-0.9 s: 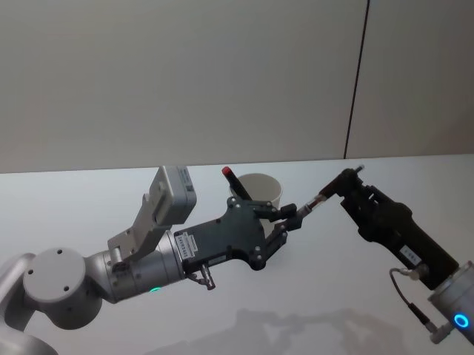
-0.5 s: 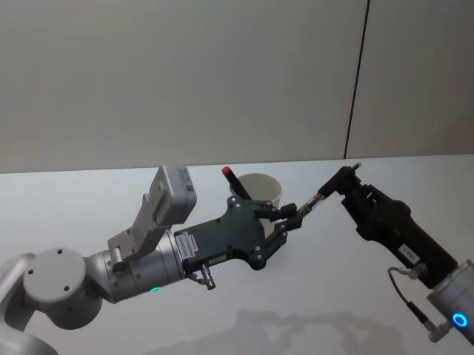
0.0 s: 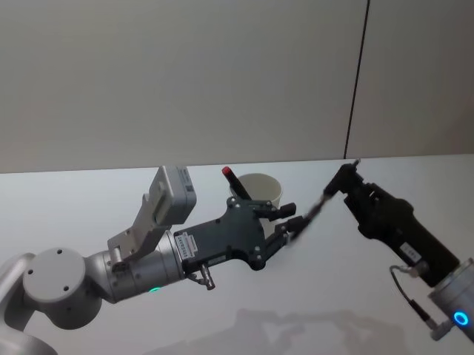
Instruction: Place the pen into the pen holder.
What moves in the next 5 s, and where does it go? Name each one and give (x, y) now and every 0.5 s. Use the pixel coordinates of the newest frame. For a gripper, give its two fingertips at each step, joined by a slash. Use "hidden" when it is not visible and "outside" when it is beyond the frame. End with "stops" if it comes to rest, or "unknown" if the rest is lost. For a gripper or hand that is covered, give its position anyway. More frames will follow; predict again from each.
black pen with clear barrel: (324, 200) (328, 201) (339, 189) (350, 177) (354, 156) (346, 136) (324, 126) (299, 128) (282, 134) hidden hidden
robot's left gripper: (293, 212)/(297, 220) (290, 200)/(307, 231) (284, 191)/(311, 241) stops
robot's right gripper: (341, 178)/(346, 176) (341, 179)/(347, 177) (345, 176)/(351, 174) (362, 156)/(367, 153) (365, 131)/(371, 128) (355, 112)/(360, 108) (330, 103)/(335, 100) (304, 104)/(308, 100) (285, 112)/(289, 109) (269, 123)/(277, 116) (258, 131)/(277, 115)

